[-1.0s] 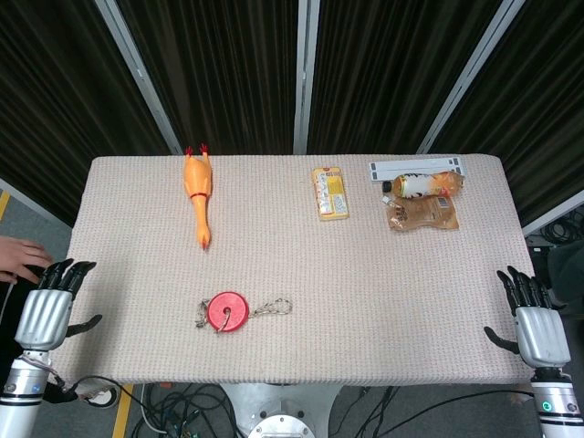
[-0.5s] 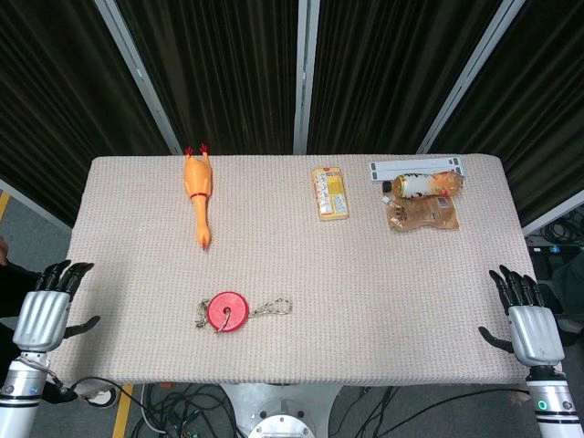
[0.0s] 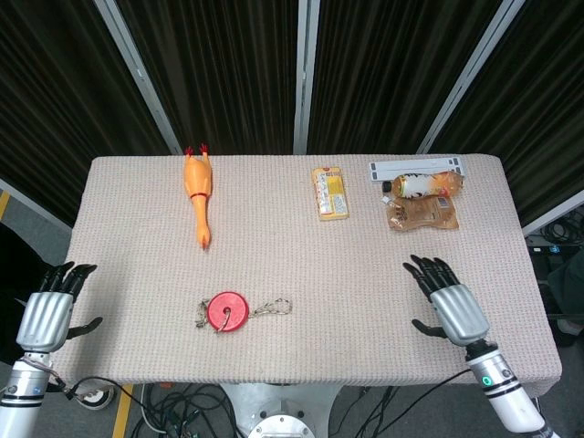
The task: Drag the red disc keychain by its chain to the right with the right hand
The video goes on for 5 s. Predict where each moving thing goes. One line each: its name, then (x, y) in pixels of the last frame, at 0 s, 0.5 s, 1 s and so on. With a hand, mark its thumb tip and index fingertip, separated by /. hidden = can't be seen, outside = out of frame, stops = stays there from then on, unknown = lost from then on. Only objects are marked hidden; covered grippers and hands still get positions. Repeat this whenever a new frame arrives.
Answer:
red disc keychain: (232, 311) (232, 311) (232, 311) (232, 311) (232, 311) (232, 311) (232, 311) (234, 310) (251, 305) (310, 303) (389, 299)
left robot hand: (102, 318)/(97, 266) (92, 319)/(84, 266) (86, 319)/(75, 266) (86, 319)/(76, 267) (83, 320)/(73, 268) (83, 320)/(72, 268) (82, 321)/(70, 269) (83, 321)/(71, 269) (86, 320)/(75, 267) (91, 320)/(82, 268) (94, 321)/(86, 268)
right robot hand: (412, 320)/(403, 264) (317, 325)/(288, 275) (290, 328)/(263, 281) (287, 330)/(262, 286) (282, 325)/(262, 295) (282, 319)/(272, 304) (282, 313)/(278, 307) (289, 307)/(286, 302) (335, 293)/(331, 290) (431, 290)/(427, 287) (501, 288)/(499, 283)

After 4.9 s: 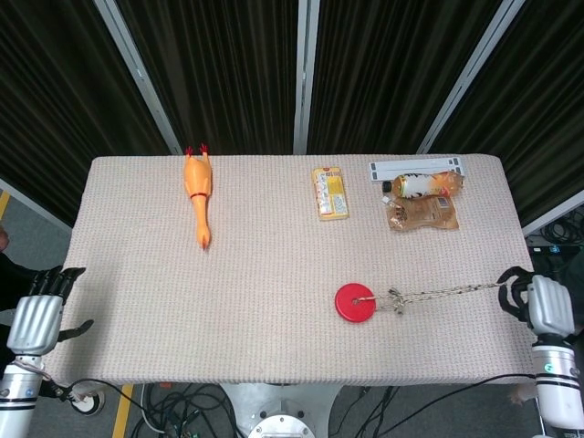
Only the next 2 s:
red disc keychain: (374, 300) (426, 294) (444, 292) (428, 292) (422, 291)
right robot hand: (501, 288)/(499, 283) outside outside (418, 253)/(415, 241) (421, 293)/(422, 230)

